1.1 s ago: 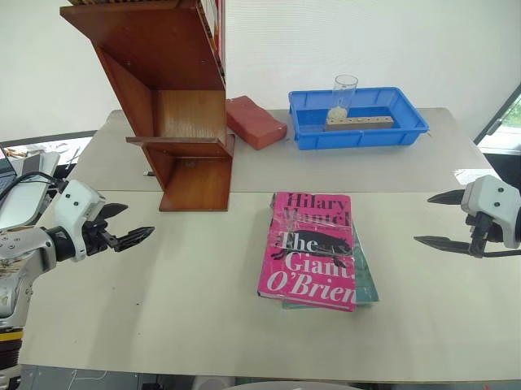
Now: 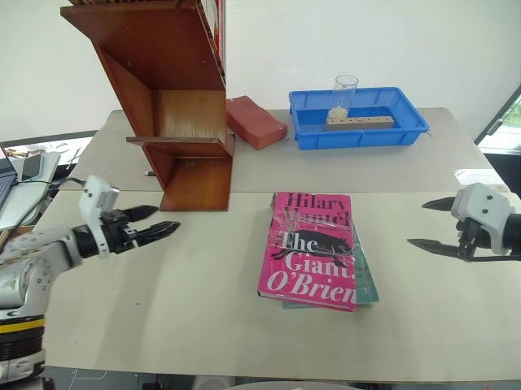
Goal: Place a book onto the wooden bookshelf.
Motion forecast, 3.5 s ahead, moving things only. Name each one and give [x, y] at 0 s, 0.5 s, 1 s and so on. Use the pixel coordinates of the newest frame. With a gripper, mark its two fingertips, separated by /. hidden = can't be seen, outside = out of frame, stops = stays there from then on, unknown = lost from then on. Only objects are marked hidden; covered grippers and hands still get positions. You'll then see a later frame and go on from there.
pink book: [309, 249] [309, 250] [303, 250] [289, 229] [290, 140] [255, 100] [207, 122] [200, 124]
left gripper: [158, 209]/[180, 223] [251, 246]/[256, 243] [271, 246]/[276, 241] [268, 228]/[271, 225] [263, 139]/[266, 145] [229, 92]/[233, 107] [186, 113]/[190, 130] [156, 106]/[165, 154]
right gripper: [422, 206]/[407, 241] [377, 236]/[375, 237] [345, 238]/[344, 240] [336, 231]/[335, 233] [369, 189]/[368, 191] [376, 142]/[374, 144] [360, 123]/[358, 125] [363, 123]/[361, 125]

